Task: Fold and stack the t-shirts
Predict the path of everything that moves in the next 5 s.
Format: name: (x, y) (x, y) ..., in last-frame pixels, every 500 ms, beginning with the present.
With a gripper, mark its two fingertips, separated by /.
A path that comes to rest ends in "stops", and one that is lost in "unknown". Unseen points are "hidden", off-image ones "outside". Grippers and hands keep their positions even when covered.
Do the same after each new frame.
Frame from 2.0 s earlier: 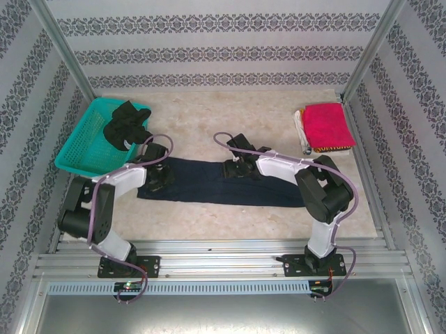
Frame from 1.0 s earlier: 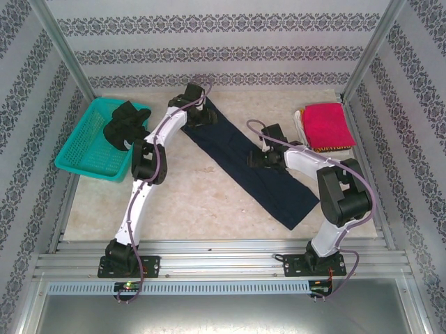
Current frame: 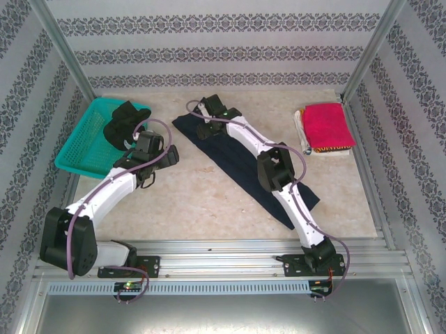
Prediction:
navy blue t-shirt: (247, 161) (263, 161) (276, 160) (274, 160) (265, 160) (253, 160) (240, 160) (229, 160) (227, 161) stops
left gripper: (176, 151)/(178, 159) (218, 159)/(217, 167) (258, 172)/(254, 178) (282, 197)/(277, 201) (268, 202)/(263, 205) (257, 201)/(251, 205) (245, 200)/(240, 205) (236, 199)/(231, 204) (235, 194)/(230, 201) (223, 185)/(220, 192) (204, 171)/(203, 178)
right gripper: (198, 132)/(201, 137) (232, 117)/(234, 122) (265, 106)/(266, 111) (286, 113)/(284, 120) (265, 115)/(265, 122) (248, 118)/(249, 125) (232, 121)/(232, 127) (220, 123)/(220, 129) (228, 119)/(229, 126) (229, 147)/(230, 151) (225, 196)/(226, 193)

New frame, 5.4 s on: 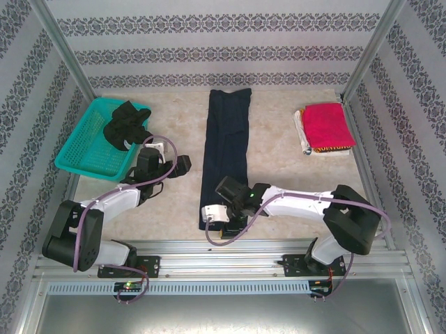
navy blue t-shirt: (226, 160) (226, 160) (226, 160) (229, 156) (231, 147) (231, 142) (230, 138) (229, 136) stops
left gripper: (189, 160)/(190, 168) (188, 162)/(189, 169) (187, 163)/(188, 171) (189, 164)/(190, 172) (187, 166)/(187, 176) (187, 171)/(185, 181) (188, 175)/(185, 184) (190, 175)/(187, 184) (191, 174)/(188, 184) (197, 173)/(194, 183) (202, 172)/(199, 181)
right gripper: (222, 235)/(223, 227) (223, 233)/(224, 227) (224, 230)/(224, 226) (234, 221)/(234, 217) (238, 193)/(238, 190) (238, 170)/(238, 166) (237, 154)/(237, 150) (234, 148)/(234, 144) (235, 147)/(234, 142) (231, 143)/(229, 137) (227, 139)/(223, 132)

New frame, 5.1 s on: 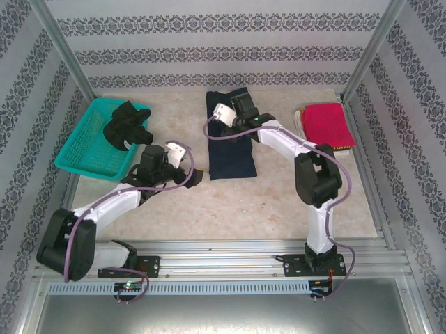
navy blue t-shirt: (230, 134) (230, 134) (230, 134) (231, 143) (229, 158) (229, 164) stops
left gripper: (203, 172)/(200, 181) (225, 150)/(223, 159) (224, 153)/(223, 158) (224, 164)/(223, 169) (218, 170)/(218, 178) (213, 161)/(213, 169) (209, 140)/(209, 147) (210, 134)/(210, 139) stops
right gripper: (226, 138)/(222, 131) (240, 135)/(238, 127) (242, 137)/(241, 132) (247, 148)/(247, 143) (244, 158)/(243, 151) (247, 162)/(245, 153) (253, 160)/(251, 151) (249, 162)/(247, 154) (241, 173)/(238, 166) (233, 206)/(228, 199) (232, 218)/(229, 209)

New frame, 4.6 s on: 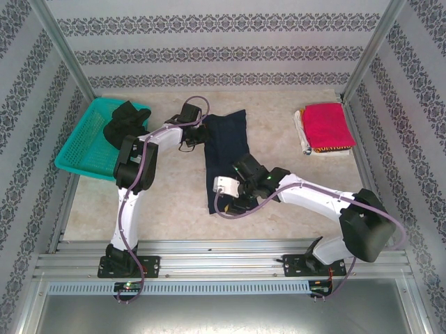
navy blue t-shirt: (229, 164) (229, 164) (229, 164) (230, 166) (230, 166) (229, 164) (230, 171) (230, 170) (229, 164) (227, 159) (226, 154)
left gripper: (208, 134)/(208, 138) (208, 134)/(208, 138) (208, 134)/(208, 138) (207, 137)/(208, 141) (207, 140)/(207, 145) (206, 143)/(207, 148) (206, 152)/(207, 156) (206, 154)/(207, 158) (205, 152)/(206, 157) (203, 150)/(204, 159) (202, 149)/(205, 161)
right gripper: (232, 215)/(226, 208) (232, 219)/(229, 209) (233, 212)/(233, 208) (237, 215)/(236, 212) (239, 210)/(238, 207) (239, 200)/(238, 197) (241, 209)/(240, 206) (239, 187)/(238, 183) (235, 157)/(234, 154) (230, 145)/(229, 142) (226, 137)/(226, 134)

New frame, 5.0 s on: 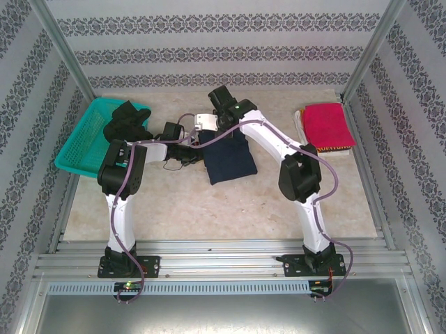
navy blue t-shirt: (226, 154) (226, 152) (225, 150) (225, 150) (225, 150) (224, 152) (221, 157) (218, 160) (216, 157) stops
left gripper: (202, 149)/(205, 161) (202, 149)/(205, 161) (201, 148)/(204, 161) (198, 150)/(201, 160) (194, 152)/(198, 160) (195, 154)/(199, 161) (200, 157)/(203, 163) (204, 157)/(206, 164) (208, 150)/(210, 157) (206, 133)/(207, 140) (203, 137)/(203, 144)
right gripper: (226, 137)/(226, 134) (223, 139)/(222, 133) (220, 141)/(217, 133) (224, 140)/(222, 133) (228, 140)/(227, 133) (230, 140)/(229, 133) (230, 139)/(229, 133) (229, 139)/(229, 133) (228, 138)/(228, 132) (229, 143)/(229, 135) (226, 149)/(226, 142)

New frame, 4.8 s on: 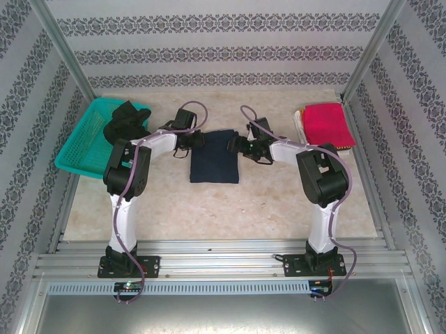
navy blue t-shirt: (215, 157) (215, 157) (215, 156) (225, 153) (247, 145) (276, 132) (306, 119) (320, 115) (323, 119) (326, 122) (326, 122)
left gripper: (203, 136)/(203, 143) (202, 137)/(203, 144) (202, 138)/(203, 145) (205, 135)/(206, 143) (206, 136)/(208, 144) (206, 138)/(208, 147) (207, 141)/(209, 149) (207, 143)/(209, 151) stops
right gripper: (229, 150)/(229, 142) (222, 149)/(222, 142) (215, 148)/(215, 142) (226, 147)/(226, 142) (247, 138)/(247, 134) (275, 125)/(274, 120) (302, 111)/(301, 106) (314, 108)/(313, 103) (316, 113)/(314, 107) (317, 118)/(316, 111) (315, 118)/(315, 109)

